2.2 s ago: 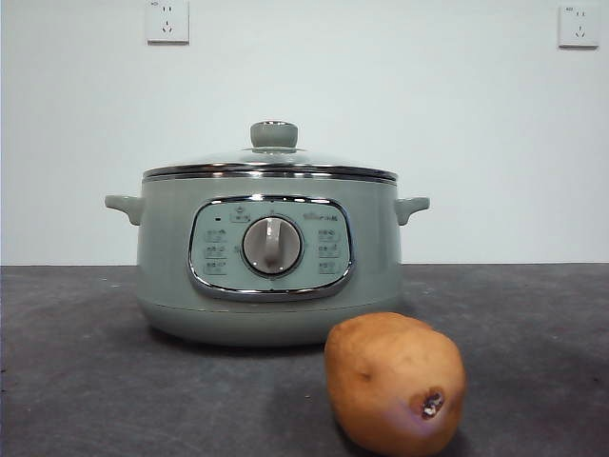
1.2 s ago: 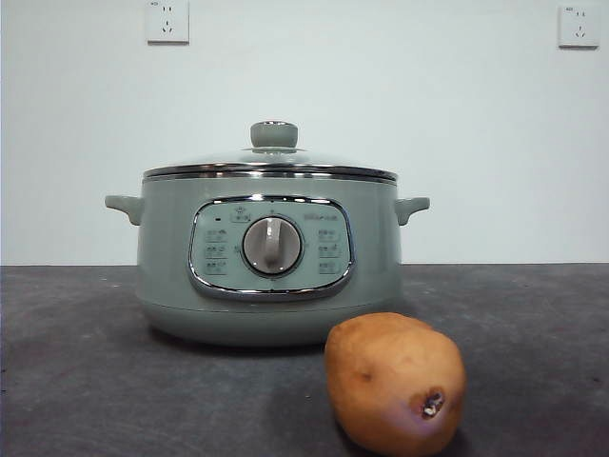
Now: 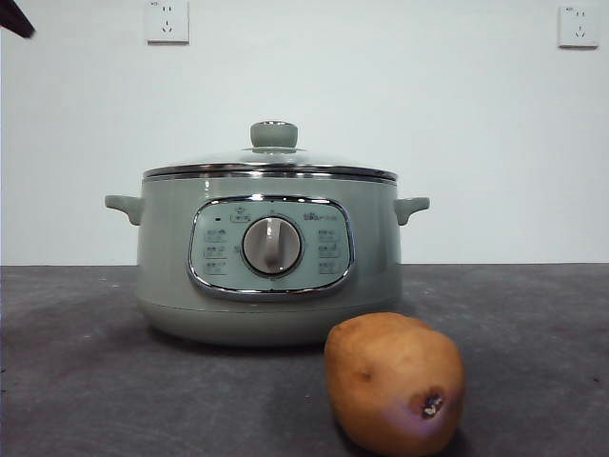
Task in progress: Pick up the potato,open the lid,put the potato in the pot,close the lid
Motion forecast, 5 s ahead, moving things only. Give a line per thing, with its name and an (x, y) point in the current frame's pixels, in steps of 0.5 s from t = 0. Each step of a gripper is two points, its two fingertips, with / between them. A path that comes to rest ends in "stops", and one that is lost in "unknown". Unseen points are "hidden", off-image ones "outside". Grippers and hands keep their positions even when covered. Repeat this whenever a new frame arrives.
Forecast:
potato: (395, 384) (395, 384) (395, 384) (395, 384) (395, 384) (440, 274) (519, 101) (553, 57) (550, 57) (516, 50) (417, 62)
glass pot lid with knob: (270, 158) (270, 158) (270, 158) (270, 158) (270, 158) (270, 158) (270, 158) (270, 158) (270, 158) (268, 157) (211, 101)
left gripper: (29, 37)/(34, 32) (45, 83)/(51, 78) (53, 96)/(60, 91) (54, 96)/(61, 91) (54, 97)/(60, 91) (43, 102)/(84, 44) (129, 88)/(195, 23) (224, 131)/(292, 111) (252, 148)/(309, 146) (255, 144)/(303, 146) (202, 78)/(249, 81)
right gripper: outside (540, 78)/(607, 132) (438, 197)/(587, 266) (315, 249)/(490, 311) (304, 327)/(461, 344) (373, 264)/(492, 260) (474, 76)/(561, 71) (515, 28)/(593, 25) (510, 33)/(591, 28) (469, 27)/(564, 30) (370, 41)/(466, 54)

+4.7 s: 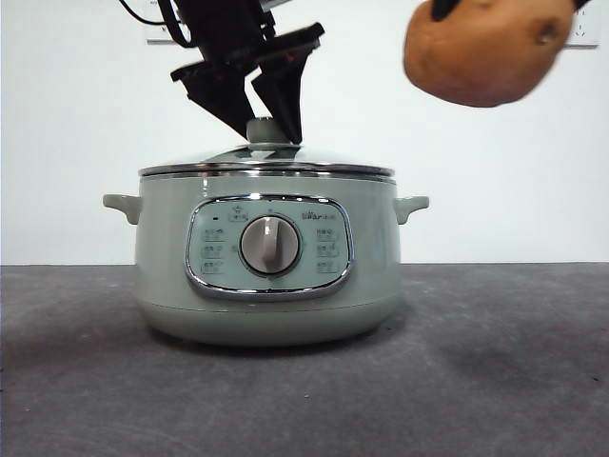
potato: (489, 44) (355, 77) hidden hidden hidden hidden hidden hidden hidden hidden hidden
glass pot lid with knob: (266, 155) (162, 55) (62, 43) (28, 38) (44, 56) (112, 85) (209, 121) (254, 145) (267, 156) stops
left gripper: (254, 142)/(299, 144) (156, 24)/(204, 28) (54, 13)/(102, 18) (18, 8)/(67, 12) (33, 26)/(84, 31) (100, 54)/(152, 59) (198, 90)/(248, 94) (242, 125)/(290, 128) (255, 142)/(300, 144) (255, 146)/(306, 149) (228, 97)/(294, 84)
right gripper: (437, 20)/(544, 30) (312, 61)/(398, 76) (275, 161)/(335, 170) (243, 222)/(318, 231) (225, 182)/(317, 194) outside outside outside outside outside outside

